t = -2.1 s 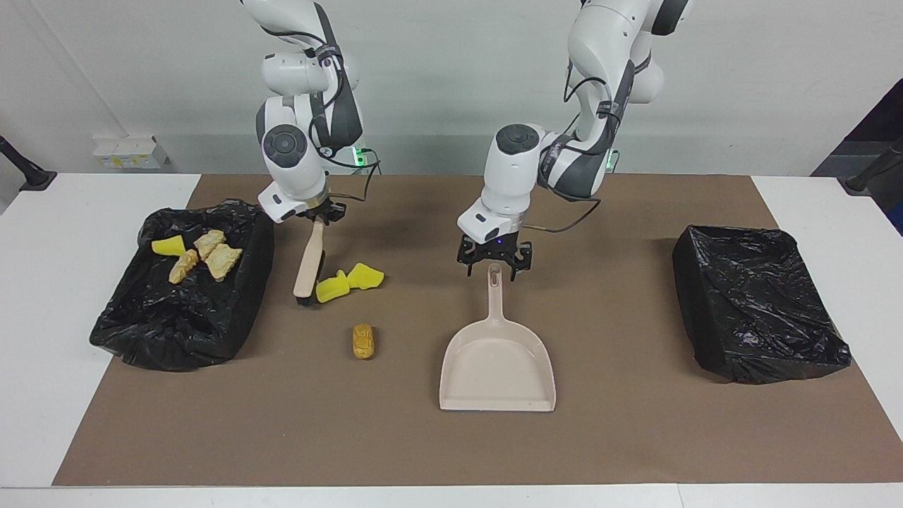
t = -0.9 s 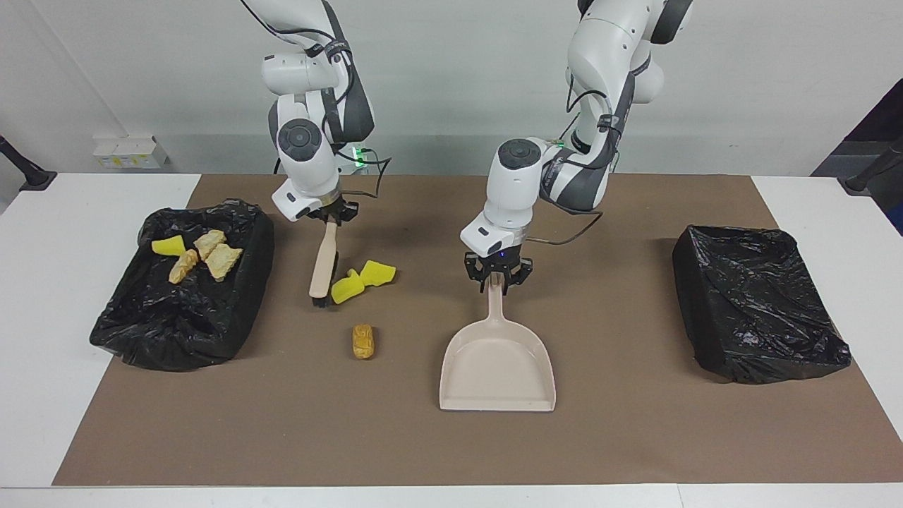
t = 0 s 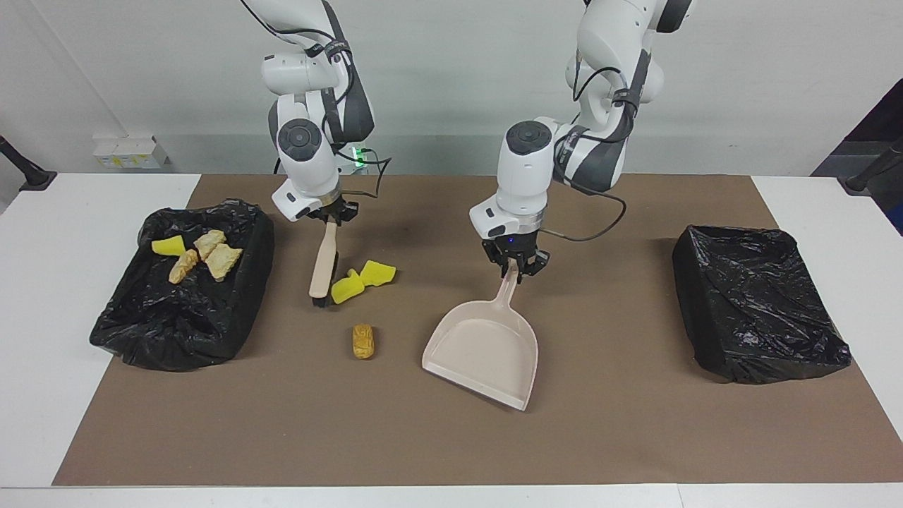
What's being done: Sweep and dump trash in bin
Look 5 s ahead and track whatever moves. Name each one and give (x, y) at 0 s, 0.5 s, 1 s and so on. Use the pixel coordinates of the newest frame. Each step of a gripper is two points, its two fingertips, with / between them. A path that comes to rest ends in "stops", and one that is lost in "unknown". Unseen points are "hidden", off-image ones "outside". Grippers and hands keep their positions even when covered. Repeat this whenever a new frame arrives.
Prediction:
beige dustpan: (484, 347) (499, 329) (494, 312) (486, 294) (480, 278) (477, 271) (477, 270) (490, 291) (490, 301) stops
beige hand brush: (325, 264) (325, 264) (320, 262) (320, 261) (356, 261) (416, 264) (454, 268) (396, 287) (332, 313) (373, 317) (428, 303)
yellow and green sponge piece: (347, 288) (347, 288) (346, 288) (346, 288) (377, 286) (437, 284) (478, 288) (455, 305) (452, 317) (450, 319) (471, 328)
yellow sponge piece: (377, 274) (377, 274) (377, 274) (377, 274) (396, 264) (449, 259) (485, 268) (498, 288) (498, 297) (497, 301) (504, 310)
golden brown nugget: (363, 341) (363, 341) (363, 341) (363, 341) (363, 341) (363, 341) (363, 341) (363, 341) (363, 341) (398, 334) (454, 316)
robot's left gripper: (506, 277)/(519, 281) (547, 274)/(557, 283) (552, 271)/(560, 282) (553, 268)/(556, 280) (542, 254)/(544, 265) (537, 247)/(539, 257) (539, 247)/(542, 258) (552, 260)/(558, 270) (551, 265)/(557, 275) stops
robot's right gripper: (329, 223)/(339, 224) (329, 223)/(339, 224) (325, 211)/(335, 212) (322, 219)/(332, 220) (366, 224)/(375, 226) (419, 226)/(429, 226) (449, 227)/(459, 226) (390, 244)/(401, 244) (320, 270)/(331, 269) (354, 280)/(365, 278) (426, 265)/(436, 262)

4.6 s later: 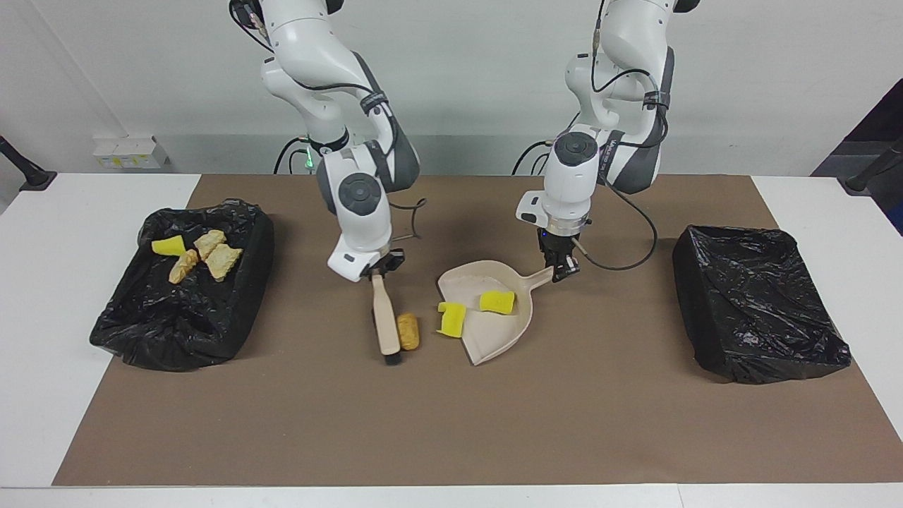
beige dustpan: (488, 306) (488, 306) (495, 302) (537, 296) (630, 282) (733, 270) (790, 265) (826, 261) (818, 249) (741, 264) (649, 280)
beige hand brush: (385, 317) (442, 298) (442, 291) (439, 274) (471, 241) (492, 218) stops
yellow and green sponge piece: (450, 319) (478, 331) (489, 332) (522, 322) (611, 306) (720, 293) (771, 290) (786, 294) (766, 291) (755, 294) (745, 294)
yellow sponge piece: (497, 302) (506, 313) (514, 316) (553, 311) (648, 296) (757, 281) (813, 274) (818, 272) (788, 268) (779, 280) (773, 288)
golden brown nugget: (408, 332) (469, 311) (494, 303) (534, 297) (627, 281) (726, 267) (767, 261) (753, 263) (739, 257) stops
robot's left gripper: (549, 271)/(556, 281) (549, 271)/(556, 281) (558, 275)/(563, 285) (597, 280)/(601, 291) (706, 256)/(713, 267) (814, 231)/(827, 240) (878, 214)/(891, 224) outside outside (841, 182)/(856, 192) (699, 214)/(714, 222)
robot's right gripper: (372, 278)/(382, 276) (438, 259)/(447, 256) (428, 256)/(438, 253) (423, 237)/(433, 235) (467, 202)/(476, 202) (480, 189)/(490, 189) (469, 186)/(502, 186) (428, 198)/(468, 196) (326, 207)/(373, 202) (224, 189)/(274, 189) (222, 176)/(272, 176)

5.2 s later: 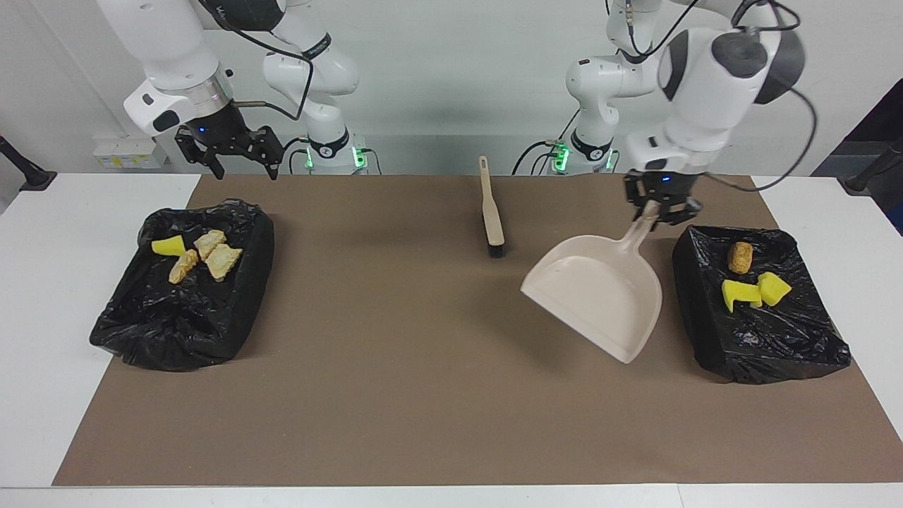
beige dustpan: (598, 289) (517, 302) (497, 317) (504, 338) (517, 350) stops
robot's left gripper: (640, 220)/(655, 228) (540, 229)/(554, 235) (473, 250)/(487, 253) (501, 270)/(514, 271) (509, 284)/(524, 285) (499, 282)/(538, 284) (512, 285)/(553, 289) (574, 257)/(621, 264) (661, 213)/(715, 222) (708, 202)/(764, 209) (726, 190)/(782, 196)

